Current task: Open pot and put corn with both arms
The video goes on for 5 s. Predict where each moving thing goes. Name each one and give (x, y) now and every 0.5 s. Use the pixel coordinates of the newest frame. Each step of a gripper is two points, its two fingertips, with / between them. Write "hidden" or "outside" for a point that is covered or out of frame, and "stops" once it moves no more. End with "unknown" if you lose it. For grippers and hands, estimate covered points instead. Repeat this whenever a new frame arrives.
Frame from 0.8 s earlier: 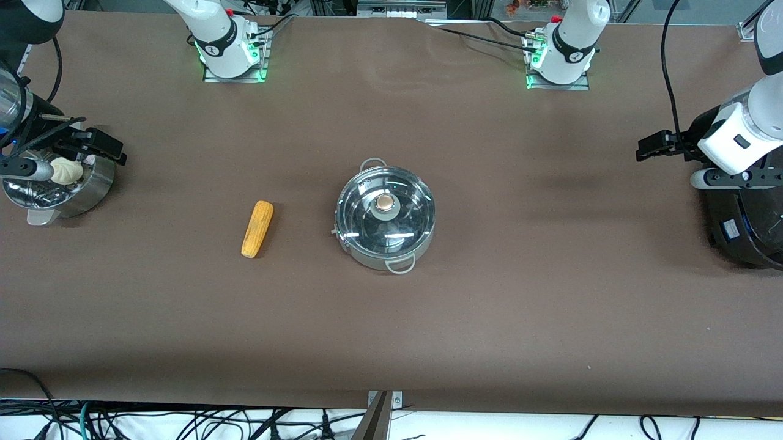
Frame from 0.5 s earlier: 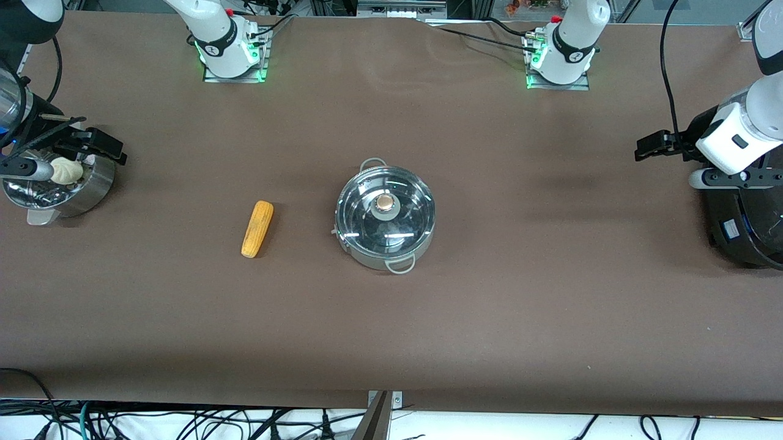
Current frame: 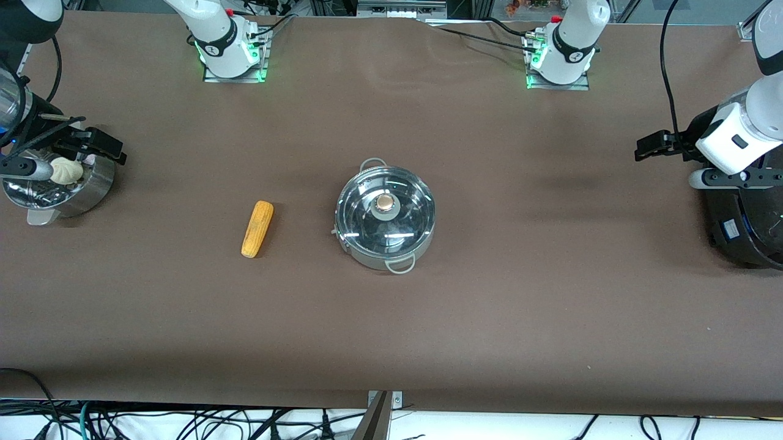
yellow corn cob: (257, 229) (257, 229) (257, 229) (257, 229) (257, 229) (257, 229) (257, 229) (256, 229) (253, 228) (221, 221) (212, 215)
glass pot lid with knob: (385, 210) (385, 210) (385, 210) (385, 210) (385, 210) (385, 210) (385, 210) (385, 210) (385, 210) (385, 210) (426, 209)
robot's left gripper: (638, 156)/(683, 156) (638, 156)/(683, 156) (638, 156)/(683, 156) (638, 154)/(682, 154) (638, 154)/(682, 154) (619, 158)/(664, 157) (496, 193)/(535, 181) (404, 207)/(440, 194) (369, 214)/(401, 198) (375, 214)/(396, 204) (379, 212)/(395, 204)
robot's right gripper: (78, 157)/(123, 161) (79, 157)/(123, 161) (82, 156)/(127, 159) (86, 154)/(131, 157) (91, 150)/(136, 152) (164, 180)/(204, 188) (213, 209)/(245, 224) (240, 219)/(267, 233) (252, 222)/(264, 227) (227, 214)/(235, 218) (209, 209)/(211, 210)

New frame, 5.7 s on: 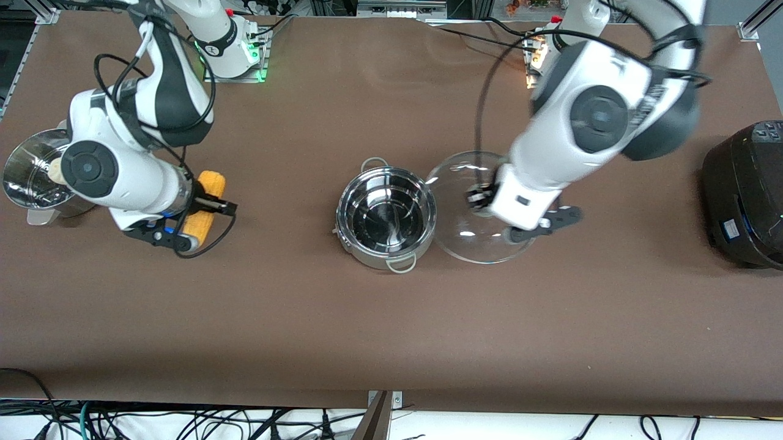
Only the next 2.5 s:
yellow corn cob: (202, 209) (295, 205) (371, 203) (375, 208) stops
glass pot lid with knob: (482, 208) (531, 207) (569, 206) (564, 203) stops
robot's left gripper: (476, 206)/(497, 199) (567, 201)/(587, 199) (565, 201)/(582, 202) (556, 198)/(572, 198) (571, 195)/(605, 197) (633, 160)/(678, 161)
robot's right gripper: (217, 205)/(219, 206) (327, 203)/(329, 204) (378, 202)/(380, 202) (372, 209)/(396, 217) (328, 214)/(362, 226) (186, 222)/(230, 221)

